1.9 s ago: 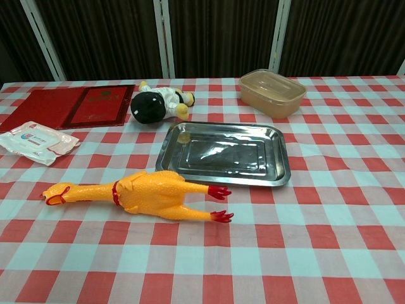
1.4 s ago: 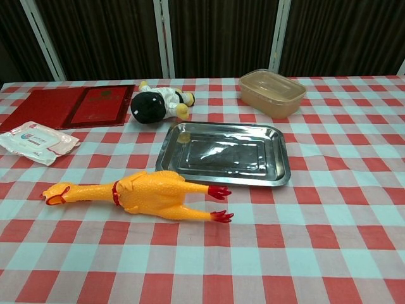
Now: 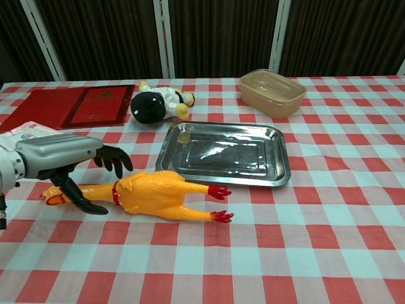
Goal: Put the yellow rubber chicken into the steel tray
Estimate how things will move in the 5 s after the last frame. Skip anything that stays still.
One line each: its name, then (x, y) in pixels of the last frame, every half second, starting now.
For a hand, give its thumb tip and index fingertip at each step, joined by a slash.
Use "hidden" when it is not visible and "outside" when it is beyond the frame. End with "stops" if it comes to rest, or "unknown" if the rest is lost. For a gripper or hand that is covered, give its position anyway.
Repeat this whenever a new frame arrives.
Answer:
yellow rubber chicken: (143, 195) (144, 191) (151, 173) (157, 133) (174, 87) (210, 76) (233, 80) (250, 85) (263, 88) stops
left robot hand: (108, 212)/(132, 170) (120, 204)/(133, 173) (127, 183)/(134, 156) (131, 141)/(142, 111) (147, 93)/(162, 60) (183, 80)/(199, 46) (209, 83)/(226, 50) (228, 89)/(244, 56) (240, 92)/(256, 58) (242, 94)/(257, 61) (239, 91)/(254, 60)
right robot hand: outside outside outside outside outside (340, 97)/(317, 46) (324, 106)/(299, 62) (310, 114)/(287, 73) (304, 118)/(289, 73) (302, 115)/(297, 80) (304, 114)/(298, 79)

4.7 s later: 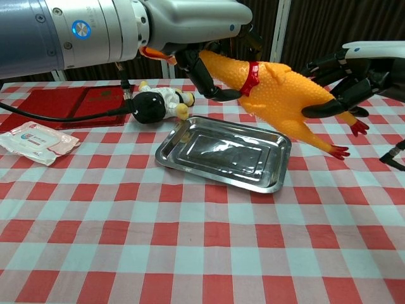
yellow rubber chicken: (262, 88) (259, 87) (260, 86) (266, 89) (267, 88) (264, 87) (259, 87) (223, 89) (212, 106) (209, 118) (199, 141)
left robot hand: (241, 94)/(256, 61) (237, 90)/(252, 60) (237, 88)/(252, 58) (242, 92)/(257, 60) (242, 93)/(257, 61) (240, 92)/(255, 60) (235, 91)/(249, 59) (200, 92)/(211, 63) (192, 110)/(198, 85) (190, 122)/(195, 100) (179, 137)/(201, 88)
right robot hand: (302, 112)/(297, 78) (306, 115)/(299, 79) (314, 125)/(292, 74) (311, 121)/(301, 77) (308, 116)/(302, 76) (316, 125)/(297, 74) (333, 129)/(300, 70) (379, 105)/(354, 41) (395, 101)/(372, 38) (398, 104)/(377, 41) (400, 106)/(379, 43)

